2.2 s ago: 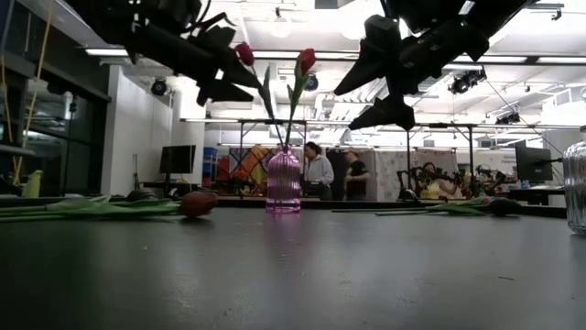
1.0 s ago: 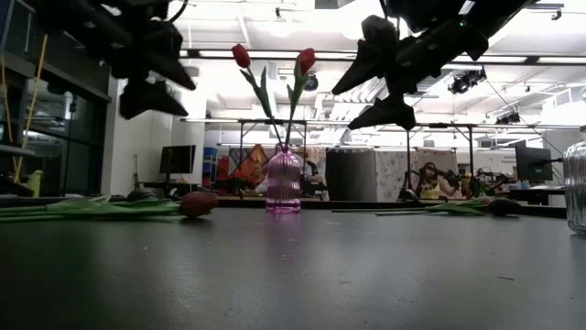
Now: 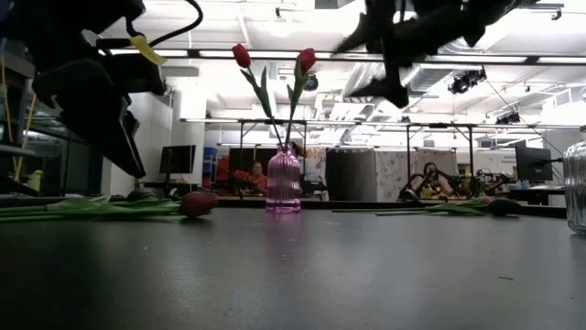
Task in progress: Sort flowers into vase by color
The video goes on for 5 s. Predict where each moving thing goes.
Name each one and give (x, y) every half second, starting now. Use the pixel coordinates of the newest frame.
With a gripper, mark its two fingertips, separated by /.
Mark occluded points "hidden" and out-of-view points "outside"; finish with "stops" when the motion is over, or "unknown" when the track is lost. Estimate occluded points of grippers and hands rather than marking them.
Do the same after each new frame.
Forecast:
left gripper: (145, 174)/(139, 178) (148, 172)/(143, 176) (148, 172)/(143, 176) (148, 172)/(143, 176) (148, 173)/(142, 176) (148, 173)/(142, 177) (147, 173)/(142, 177) (150, 171)/(145, 176) (168, 150)/(160, 164) (183, 107)/(178, 124) (199, 63)/(196, 85)
right gripper: (333, 52)/(346, 96) (388, 49)/(400, 95) outside outside outside outside outside (438, 16)/(467, 24) outside outside outside

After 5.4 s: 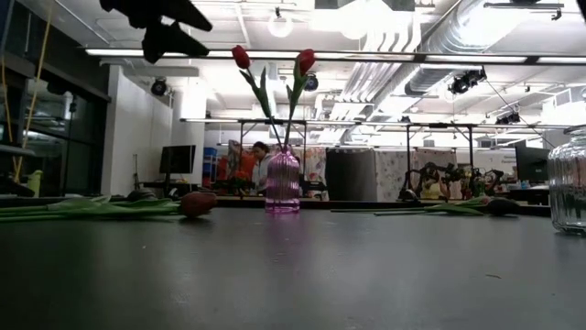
left gripper: (211, 28)/(210, 53) (172, 66)/(168, 84) (132, 103)/(127, 114) (92, 140)/(86, 145) (92, 140)/(86, 145) (92, 140)/(86, 145) (92, 139)/(85, 144) (83, 138)/(77, 142) (106, 115)/(97, 139) (110, 103)/(99, 138) (110, 102)/(99, 138)
right gripper: outside outside outside outside outside outside (244, 9)/(249, 8) (372, 94)/(377, 84) (417, 145)/(451, 156) (437, 185)/(466, 186) (440, 202)/(465, 204)

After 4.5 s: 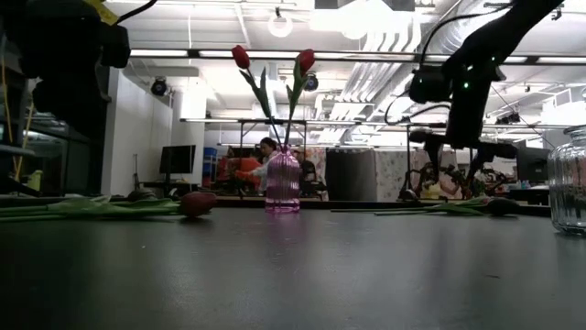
dark purple tulip: (432, 207) (432, 207) (426, 193) (403, 149) (390, 109) (392, 79) (377, 60) hidden hidden hidden hidden
dark purple tulip: (460, 209) (460, 209) (448, 195) (413, 154) (398, 159) (403, 204) (414, 221) stops
left gripper: (110, 103)/(99, 138) (110, 102)/(99, 138) (111, 109)/(101, 138) (113, 120)/(108, 138) (116, 124)/(111, 137) (119, 131)/(114, 136) (166, 76)/(158, 101) (182, 19)/(177, 49) (174, 13)/(172, 42) (167, 7)/(167, 35) (164, 9)/(165, 36)
right gripper: (437, 185)/(466, 186) (440, 202)/(465, 204) (441, 191)/(455, 191) (416, 144)/(423, 144) (395, 104)/(402, 105) (384, 73)/(389, 76) (357, 39)/(362, 44) outside outside outside outside

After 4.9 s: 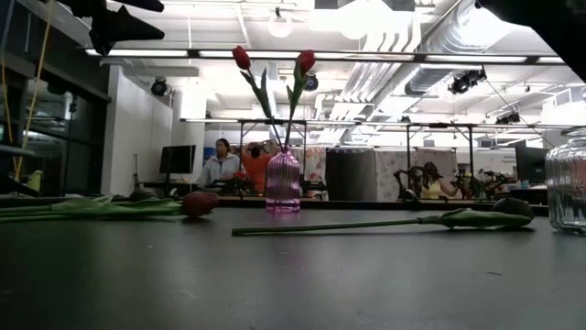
left gripper: (164, 9)/(165, 36) (163, 8)/(164, 36) (163, 10)/(164, 37) (162, 12)/(163, 39) (163, 21)/(162, 46) (164, 34)/(161, 57) (165, 47)/(161, 68) (168, 117)/(162, 132) (131, 192)/(126, 195) (127, 202)/(115, 206) (130, 200)/(121, 203)

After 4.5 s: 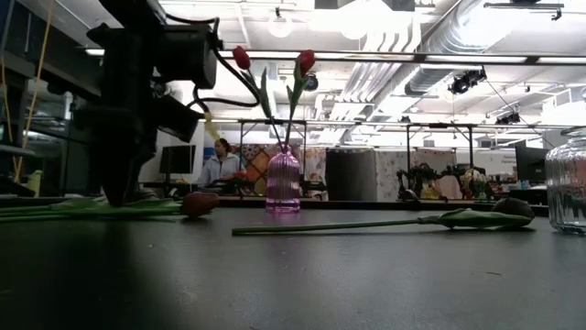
red tulip: (117, 207) (120, 203) (123, 199) (128, 145) (133, 69) hidden hidden hidden hidden hidden hidden
left gripper: (127, 202)/(115, 206) (130, 200)/(121, 203) (132, 198)/(126, 201) (142, 145)/(137, 148) (156, 68)/(149, 72) outside outside outside outside outside outside

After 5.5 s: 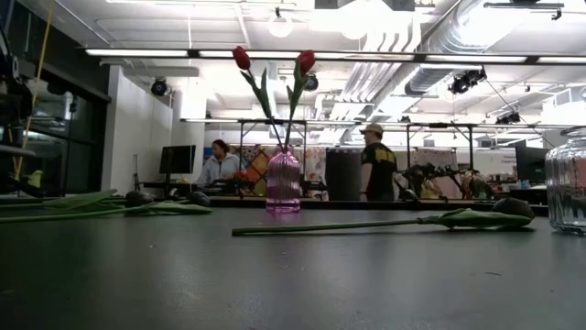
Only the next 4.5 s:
right gripper: outside outside outside outside outside outside outside (305, 59)/(330, 71) (338, 116)/(347, 121) (360, 126)/(392, 150)

